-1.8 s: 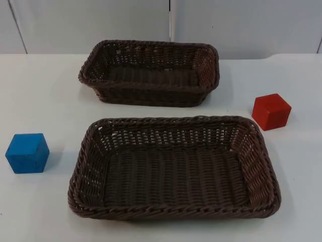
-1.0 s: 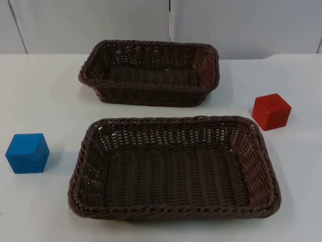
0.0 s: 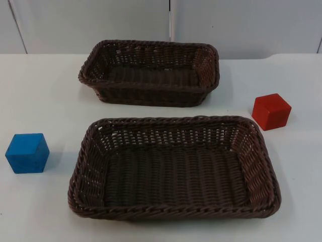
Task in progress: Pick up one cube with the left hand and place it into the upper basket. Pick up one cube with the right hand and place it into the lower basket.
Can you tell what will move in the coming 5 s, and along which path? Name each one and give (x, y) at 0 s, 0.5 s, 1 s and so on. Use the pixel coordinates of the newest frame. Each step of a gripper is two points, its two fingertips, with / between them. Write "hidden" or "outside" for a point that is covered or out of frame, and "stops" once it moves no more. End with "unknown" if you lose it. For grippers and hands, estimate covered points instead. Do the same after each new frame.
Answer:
blue cube: (28, 153) (28, 153) (28, 153) (28, 153) (28, 153) (28, 153) (28, 153) (22, 115) (7, 58) (2, 42) (2, 42)
robot's left gripper: outside outside outside outside/(37, 96) outside/(47, 112) (9, 143)/(55, 145) (16, 152)/(53, 153) (13, 119)/(39, 120) outside/(9, 43) outside outside

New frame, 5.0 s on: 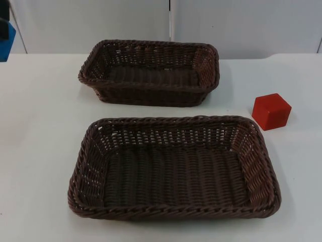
blue cube: (2, 42) (1, 57) hidden (8, 29) (49, 8) (71, 9) (120, 30) (127, 55) (138, 58) (149, 61) (158, 63)
robot's left gripper: outside outside outside outside/(20, 15) (38, 1)/outside (65, 6)/(87, 3) (113, 26)/(133, 26) (119, 50)/(138, 49) (120, 53)/(139, 51) (121, 51)/(150, 46) (116, 14)/(152, 6)

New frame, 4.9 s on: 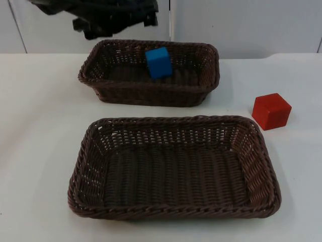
robot's left gripper: (118, 30)/(153, 21) outside outside outside outside outside outside outside outside outside outside

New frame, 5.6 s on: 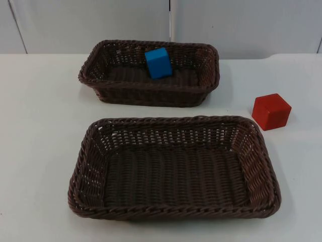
red cube: (272, 111) (272, 111) (272, 111) (272, 111) (272, 111) (272, 111) (271, 110) (281, 84) (305, 41) (297, 42) (261, 51)
robot's right gripper: outside outside outside outside (291, 91)/outside (260, 101)/(298, 97) (250, 112)/(275, 108) (265, 80)/(286, 76) (290, 35)/(314, 31) (289, 37)/(313, 33) (242, 45)/(265, 38)

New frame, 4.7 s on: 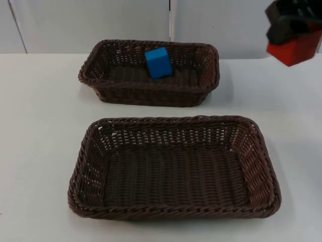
red cube: (294, 42) (238, 56) (198, 75) (192, 84) (181, 122) (178, 148) (181, 159) (182, 166) stops
robot's right gripper: (273, 39)/(297, 33) (213, 56)/(235, 46) (175, 75)/(197, 60) (169, 76)/(191, 62) (159, 124)/(178, 109) (158, 162)/(175, 147) (154, 171)/(181, 148) (151, 78)/(188, 58) outside outside outside

